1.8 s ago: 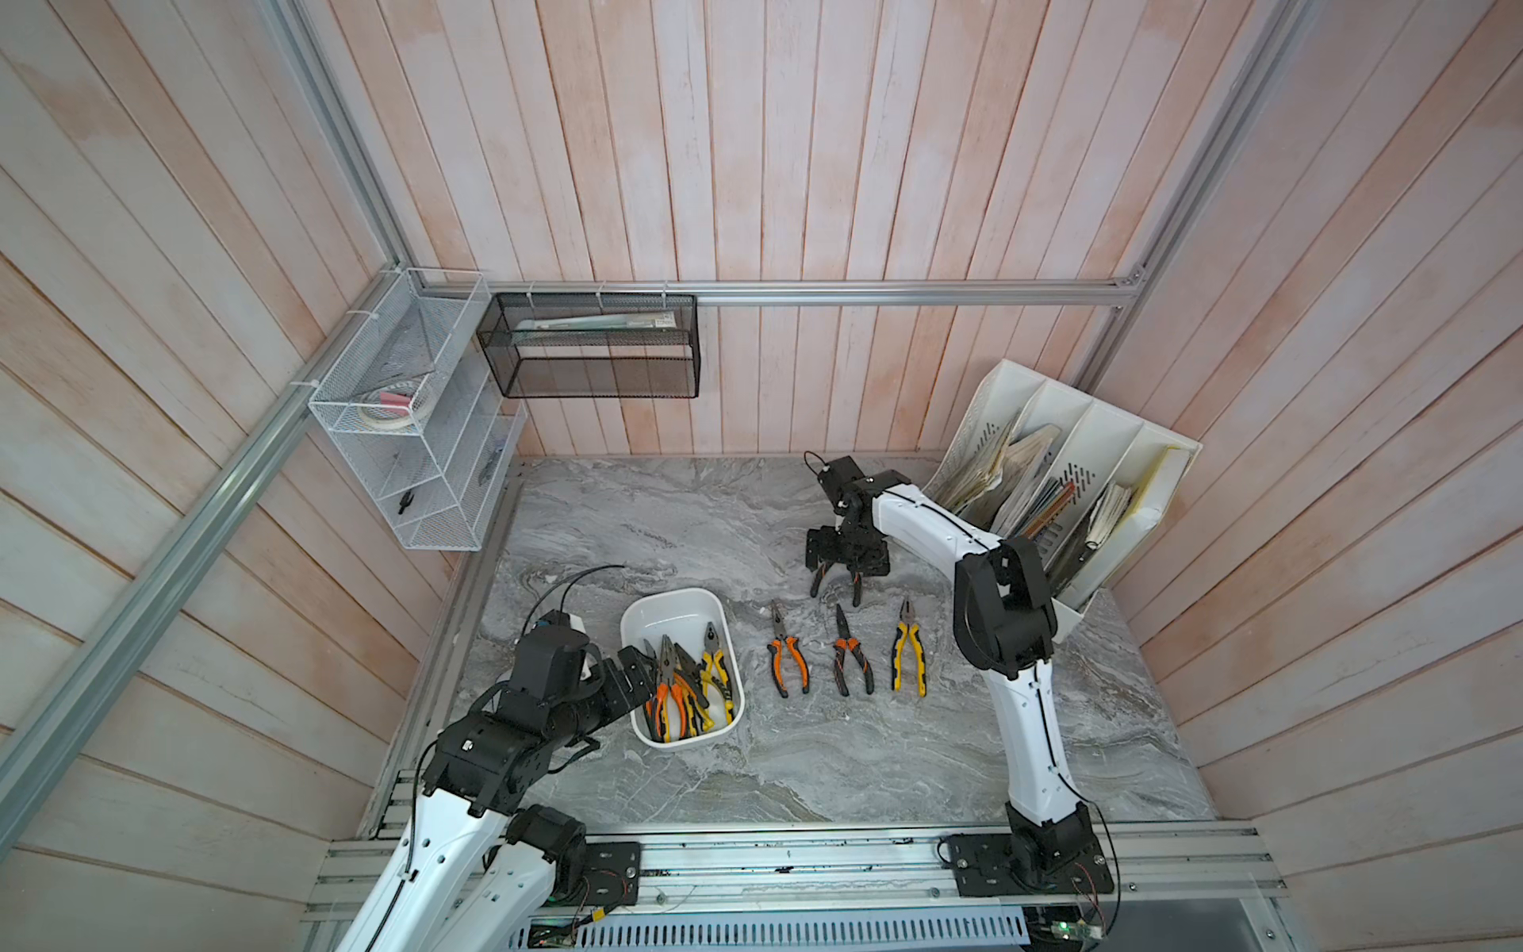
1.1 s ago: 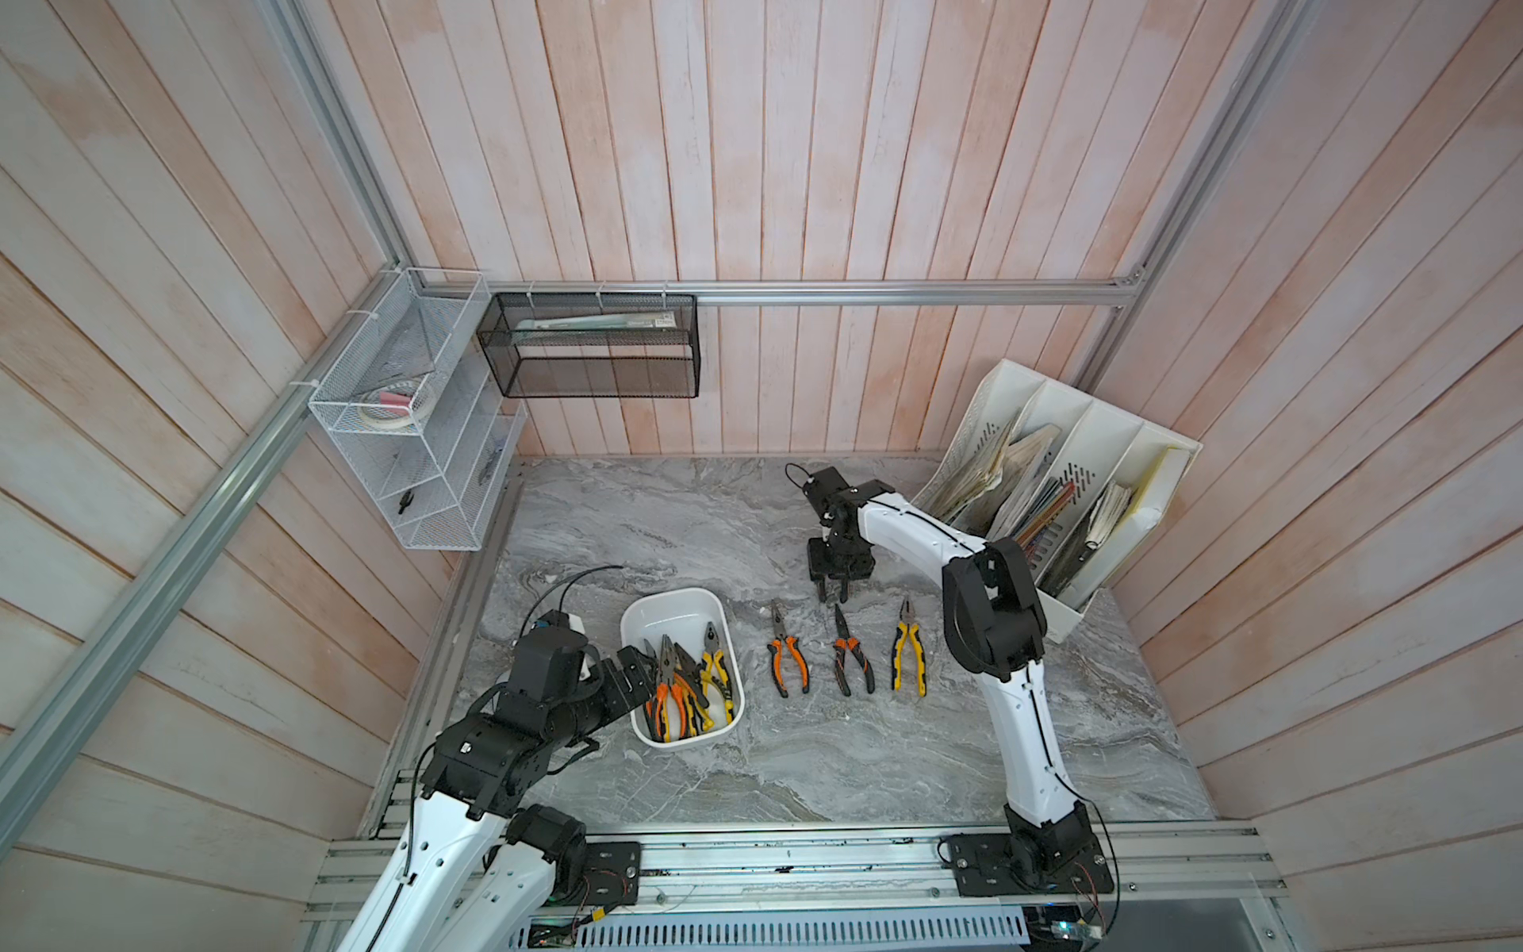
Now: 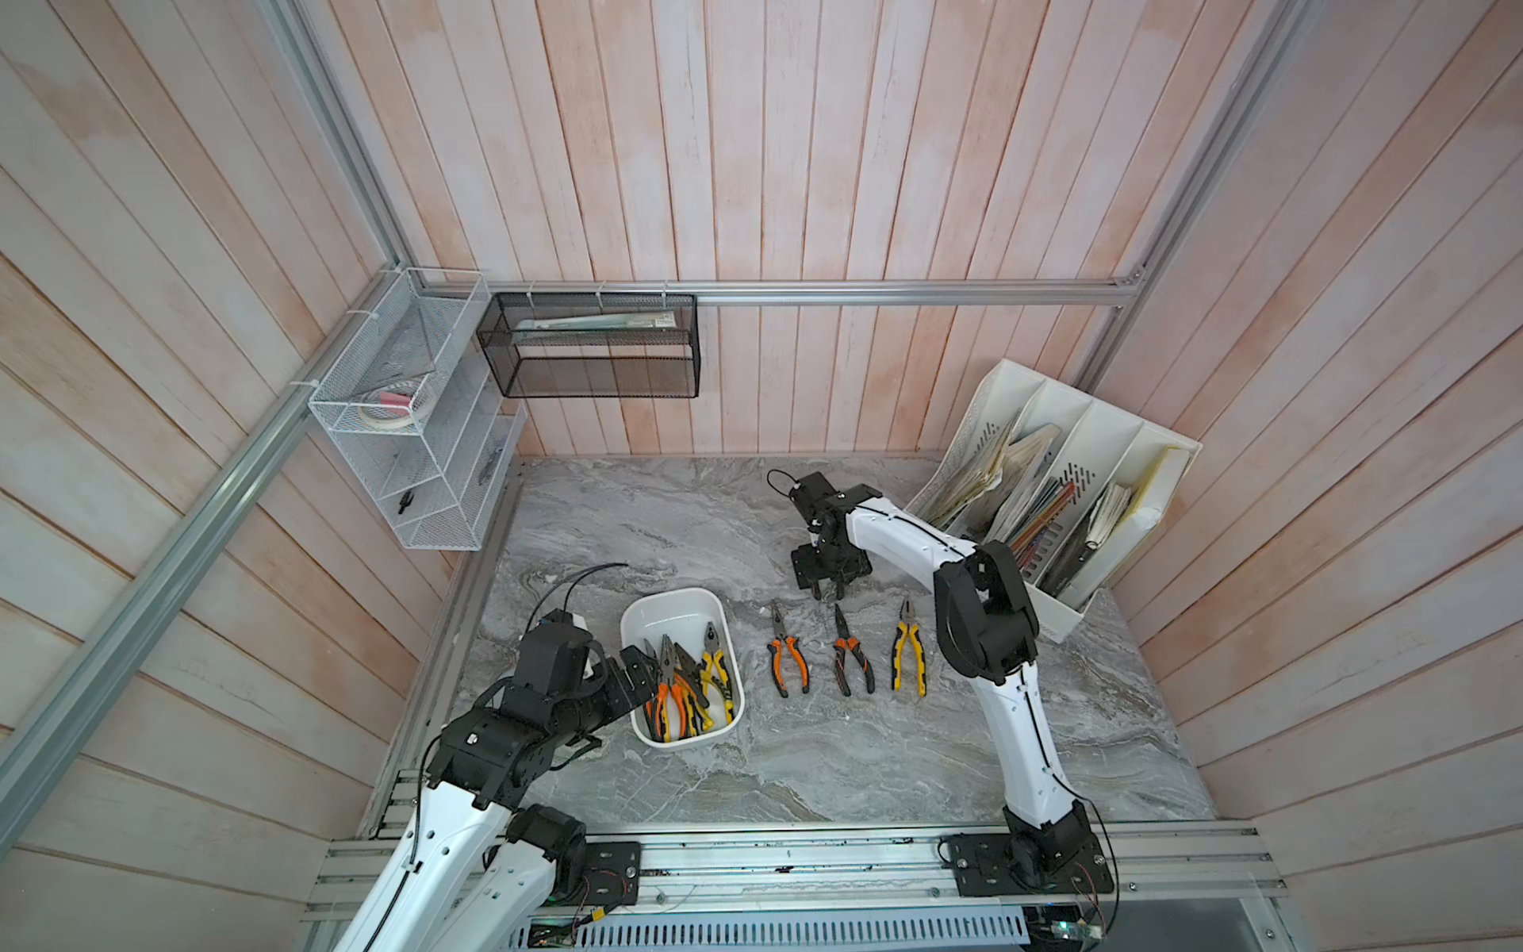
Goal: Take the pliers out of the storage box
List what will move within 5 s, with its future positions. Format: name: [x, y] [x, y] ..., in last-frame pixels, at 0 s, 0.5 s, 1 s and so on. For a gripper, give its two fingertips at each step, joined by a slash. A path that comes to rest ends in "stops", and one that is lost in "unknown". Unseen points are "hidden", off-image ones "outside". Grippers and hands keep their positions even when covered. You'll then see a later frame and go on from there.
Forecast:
orange needle-nose pliers: [671, 693] [671, 693] [671, 693] [671, 693] [671, 693] [671, 694] [669, 693] [676, 642] [716, 580] [778, 537] [786, 548]
robot's left gripper: [603, 698]/[657, 666] [593, 688]/[648, 656] [545, 689]/[596, 647] [529, 697]/[580, 653] [527, 699]/[579, 654] [527, 700]/[578, 656] [527, 701]/[578, 656] [527, 701]/[578, 656] [529, 700]/[581, 656] [540, 695]/[595, 653] [548, 692]/[604, 653]
robot's right gripper: [805, 584]/[846, 575] [763, 554]/[803, 551] [663, 649]/[703, 645] [635, 665]/[675, 659] [651, 674]/[680, 669] [655, 672]/[673, 669] [652, 670]/[663, 668] [650, 642]/[660, 640] [709, 547]/[719, 547] [787, 503]/[797, 504] [785, 527]/[794, 528]

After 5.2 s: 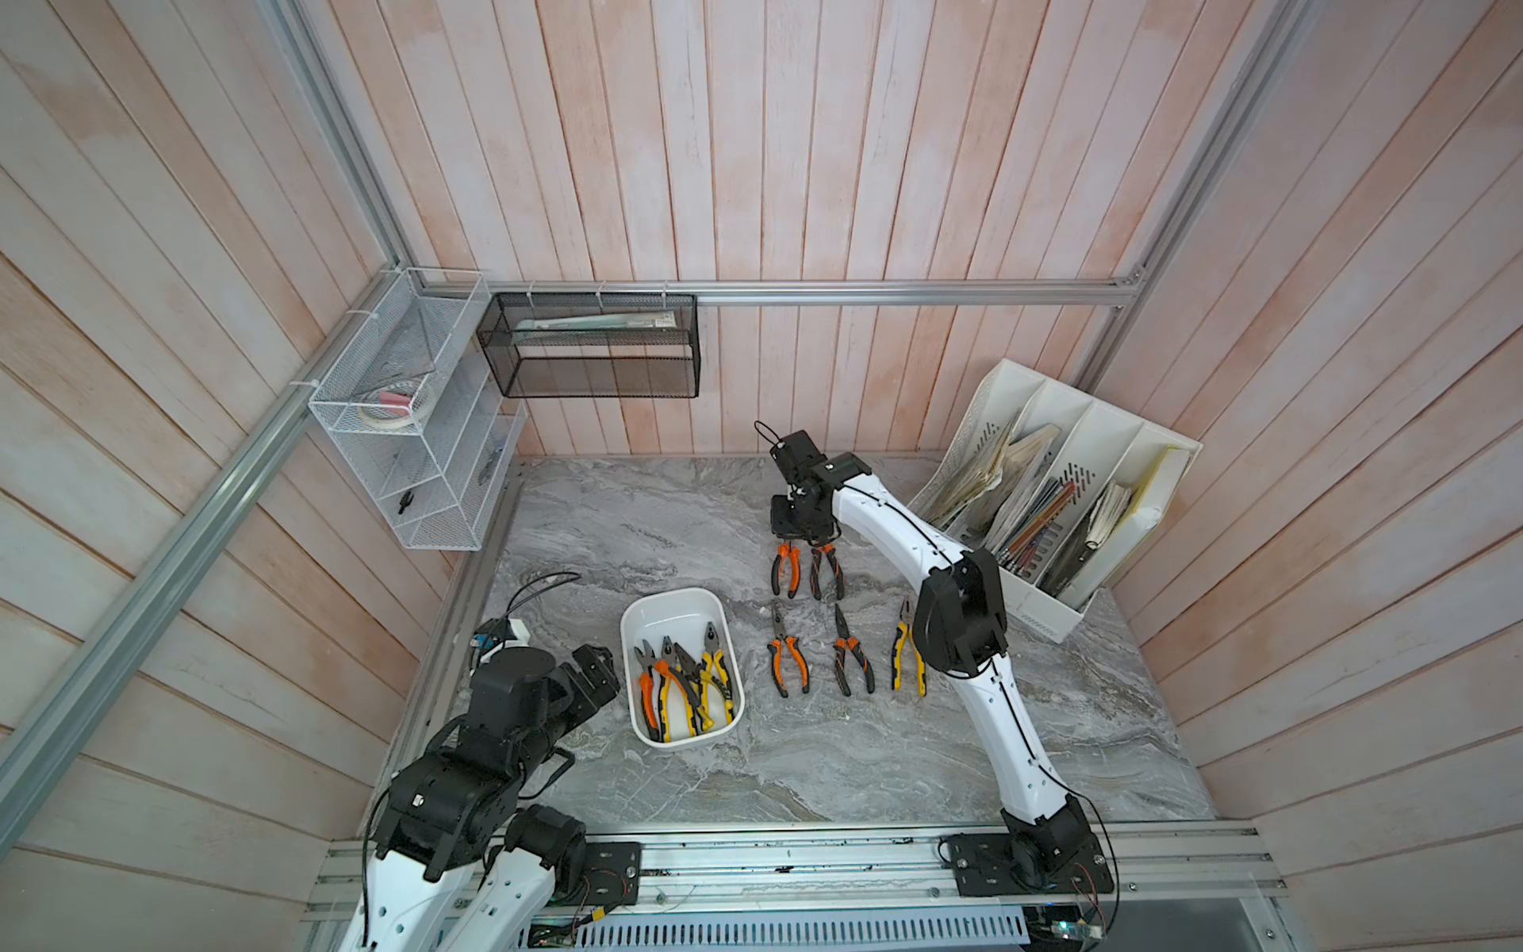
robot's right gripper: [783, 532]/[792, 533] [771, 533]/[787, 535] [757, 521]/[785, 523] [733, 528]/[753, 528] [734, 569]/[750, 571] [734, 572]/[752, 573] [691, 584]/[721, 579] [669, 670]/[697, 656] [661, 695]/[686, 680] [674, 689]/[682, 684] [688, 659]/[696, 655]

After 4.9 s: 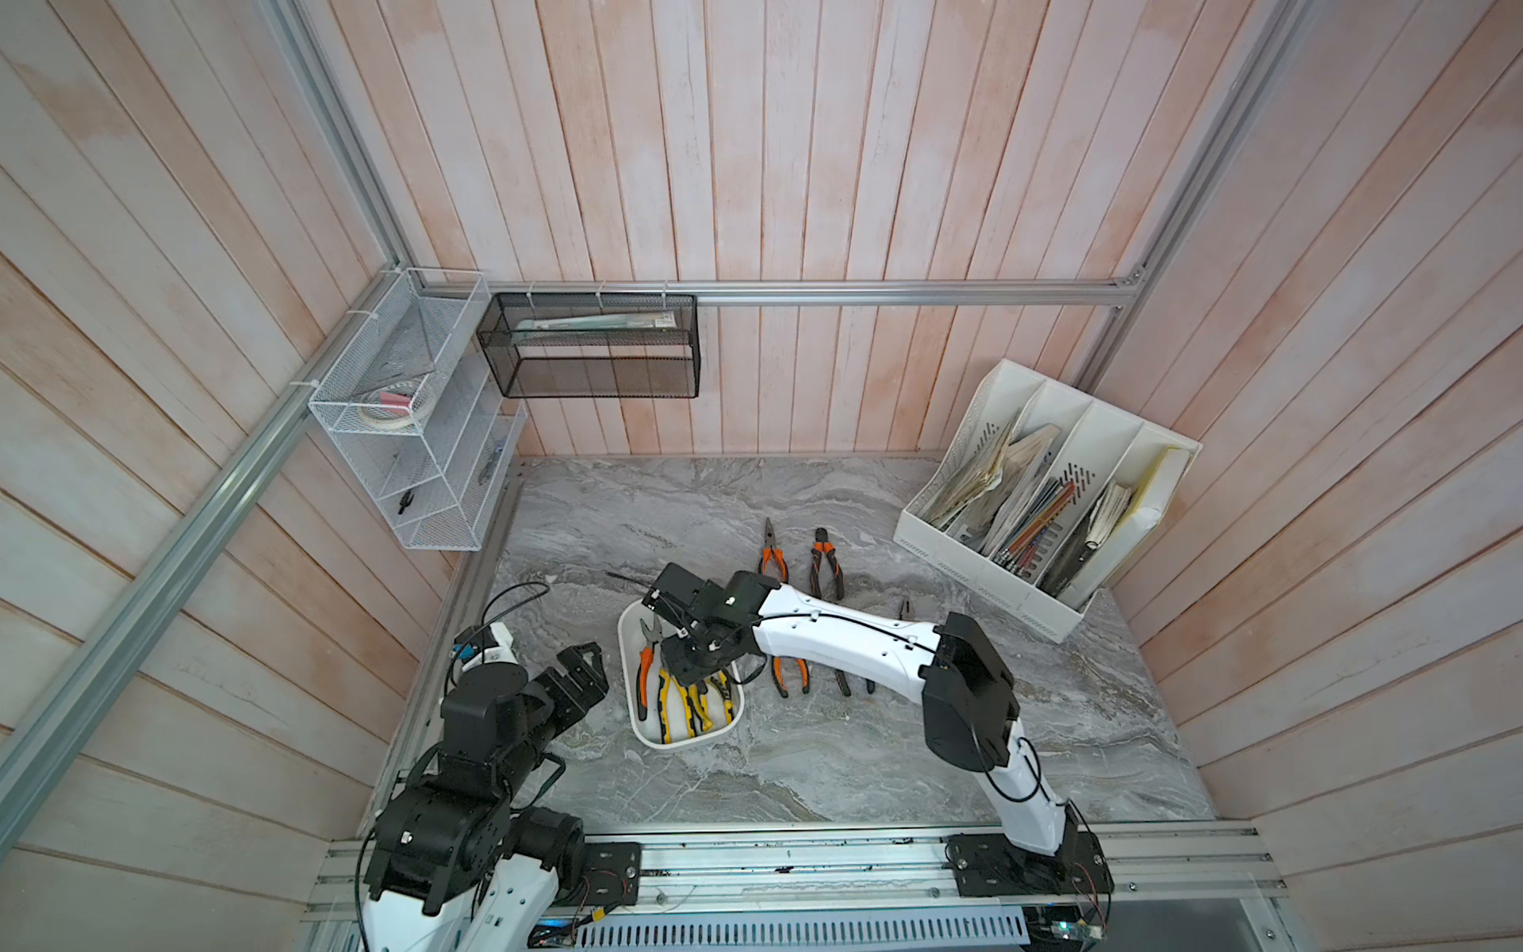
orange combination pliers: [657, 669] [728, 602] [750, 570] [738, 575] [726, 561] stops
robot's right gripper: [683, 666]/[692, 662] [754, 611]/[762, 610] [784, 568]/[792, 566] [753, 591]/[761, 590] [726, 570]/[734, 570] [742, 551]/[750, 551] [739, 558]/[746, 558] [728, 556]/[750, 557] [730, 535]/[755, 536] [708, 649]/[733, 647] [661, 681]/[690, 677]

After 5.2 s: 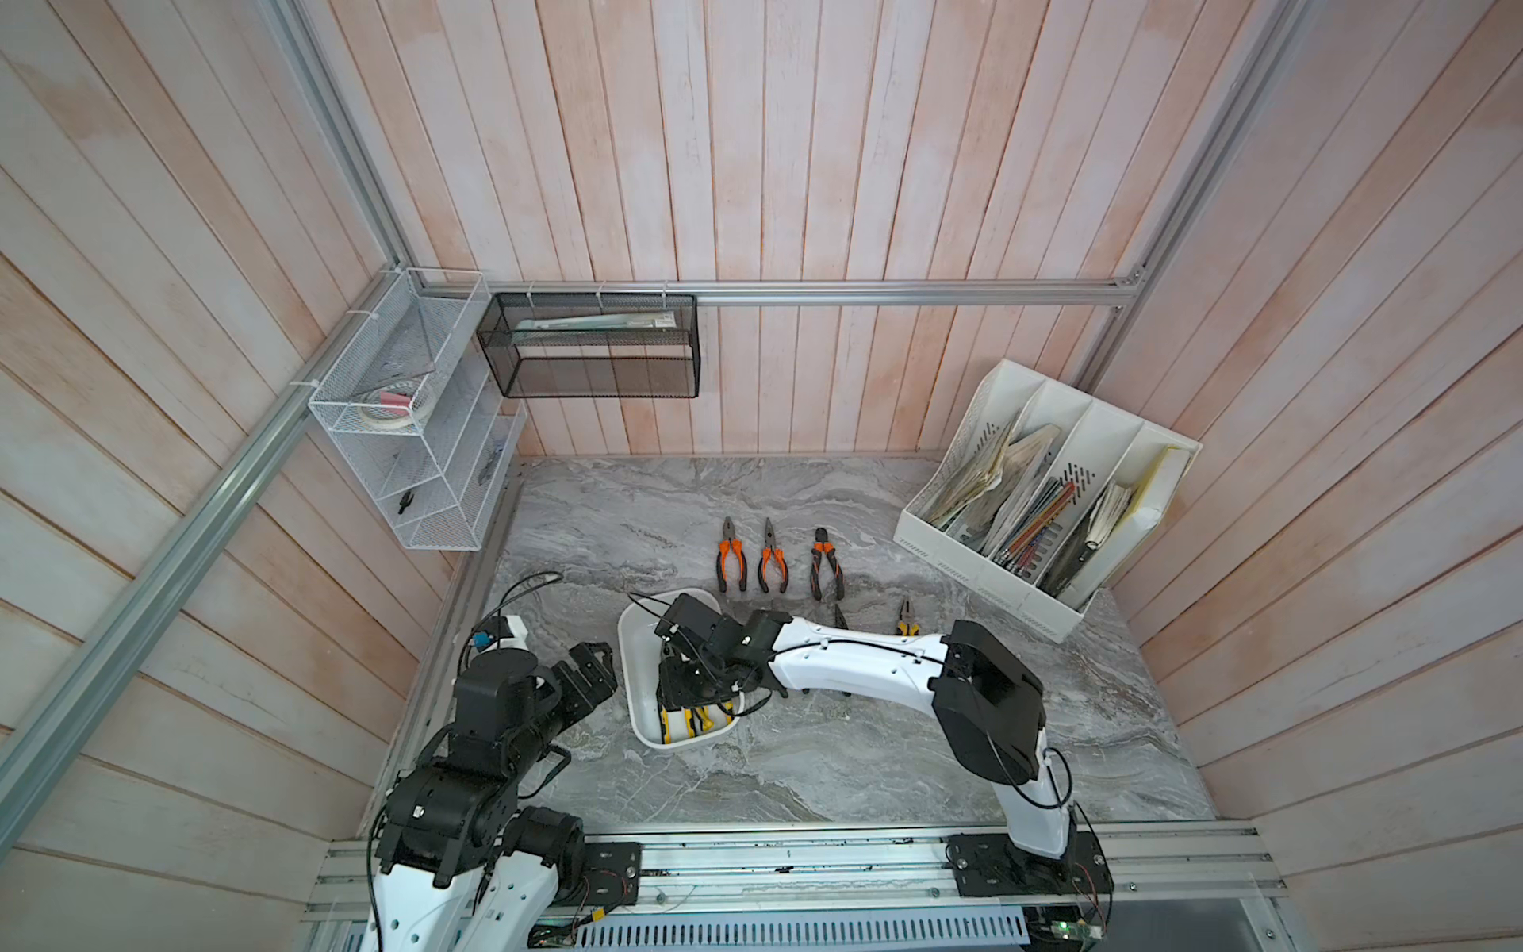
yellow and black pliers: [676, 688] [676, 688] [676, 688] [676, 681] [691, 635] [826, 557] [882, 536] [876, 557] stops
robot's right gripper: [658, 697]/[686, 692] [639, 707]/[665, 702] [654, 705]/[661, 704] [658, 692]/[665, 690] [661, 631]/[669, 630] [816, 536]/[823, 537] [864, 536]/[870, 538] [860, 557]/[866, 558] [861, 554]/[876, 558] [863, 535]/[893, 544] [883, 628]/[937, 644]

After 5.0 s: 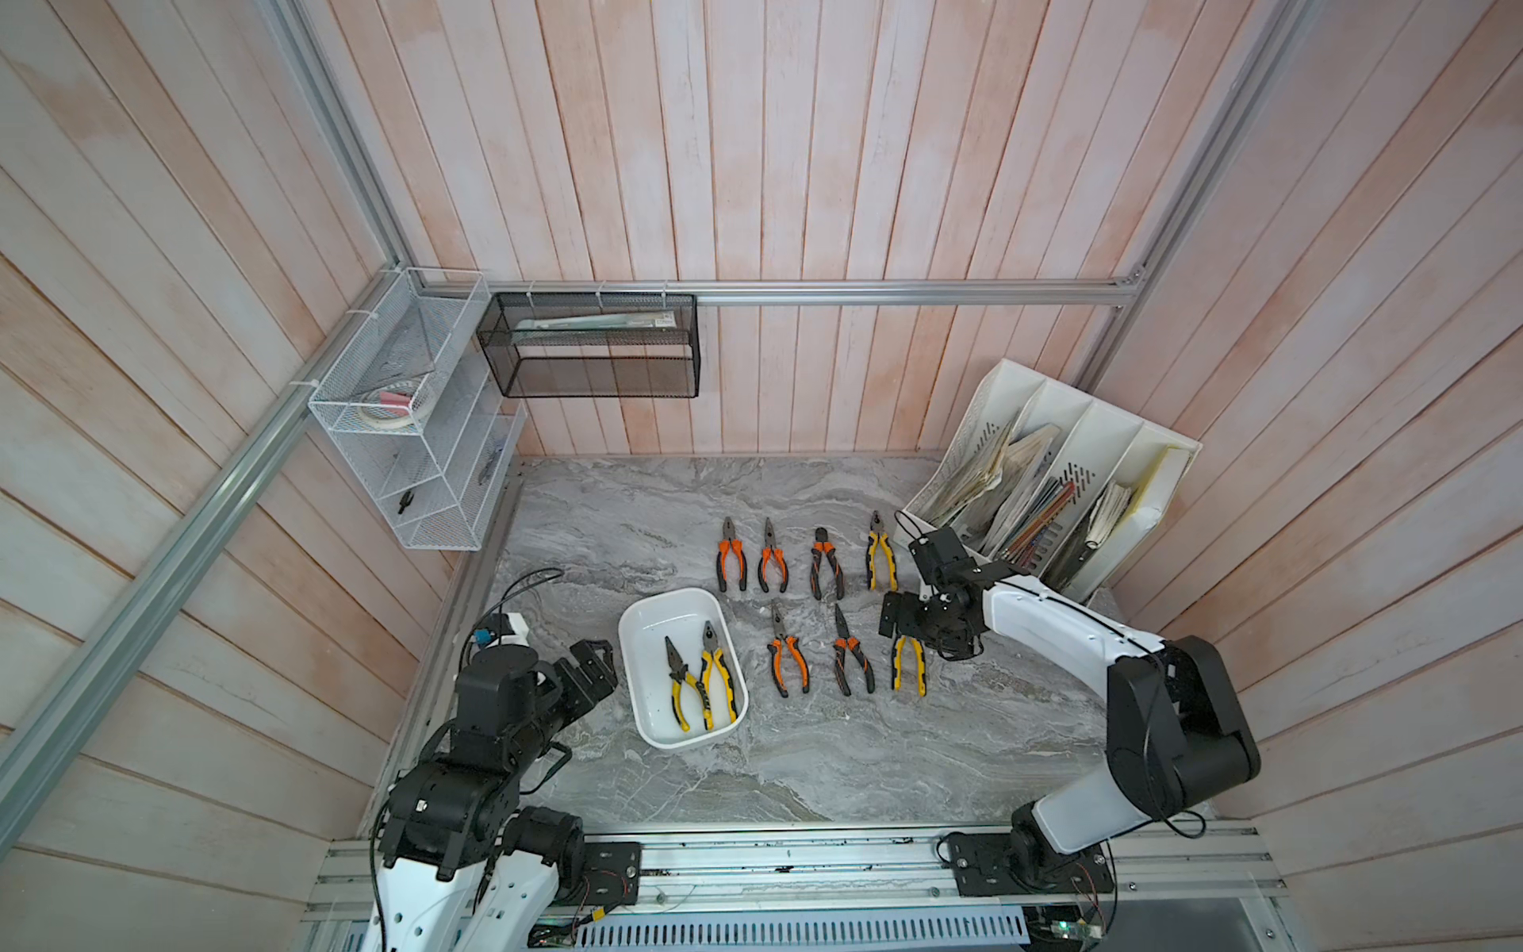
robot's right gripper: [883, 628]/[937, 644] [889, 654]/[929, 663] [872, 661]/[902, 663] [869, 663]/[907, 665] [851, 619]/[893, 621] [716, 639]/[750, 632] [662, 652]/[695, 642] [668, 661]/[702, 649] [679, 667]/[706, 656] [684, 683]/[709, 670] [689, 693]/[710, 680]

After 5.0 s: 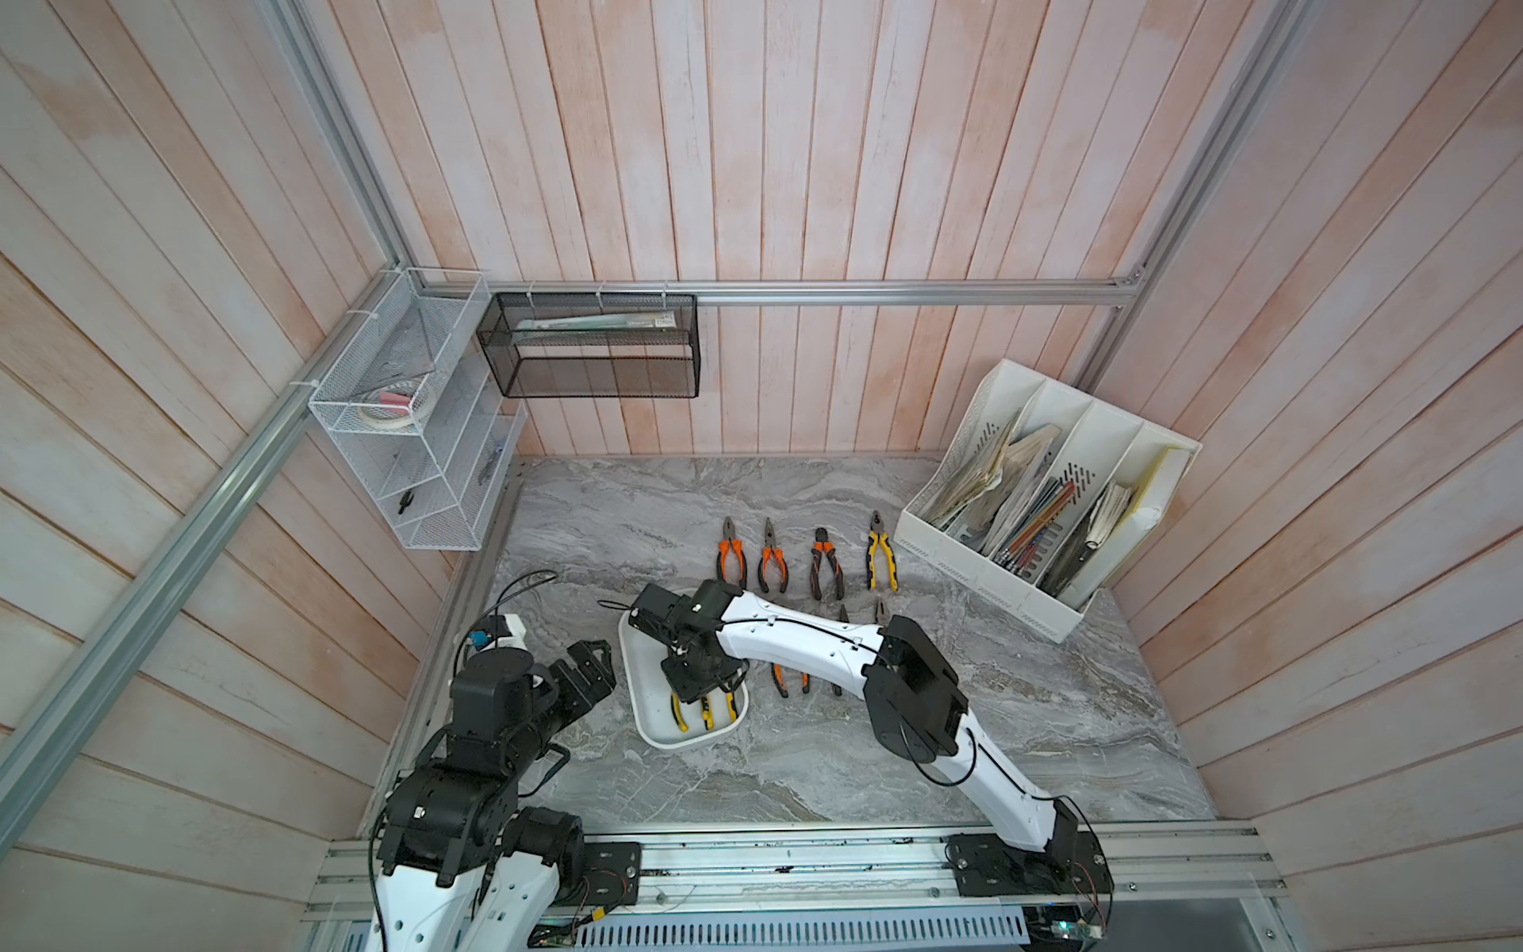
white storage box: [683, 669] [683, 669] [683, 669] [683, 669] [684, 669] [688, 669] [688, 669] [688, 669] [681, 667] [659, 662] [640, 659]
yellow pliers with dark jaws: [685, 685] [683, 685] [680, 685] [678, 686] [678, 688] [677, 681] [694, 647] [768, 630] [770, 645] [738, 652] [719, 647]
yellow and black combination pliers: [716, 671] [716, 671] [716, 671] [716, 671] [717, 672] [719, 674] [719, 674] [719, 674] [712, 674] [693, 676] [671, 676]
robot's right gripper: [689, 693]/[710, 680] [691, 692]/[700, 686] [691, 700]/[706, 689] [678, 690]/[695, 679] [681, 705]/[698, 695] [685, 695]/[693, 690] [683, 642]/[690, 639] [798, 627]/[805, 624] [768, 651]/[775, 647] [737, 654]/[745, 651] [720, 648]/[727, 645]

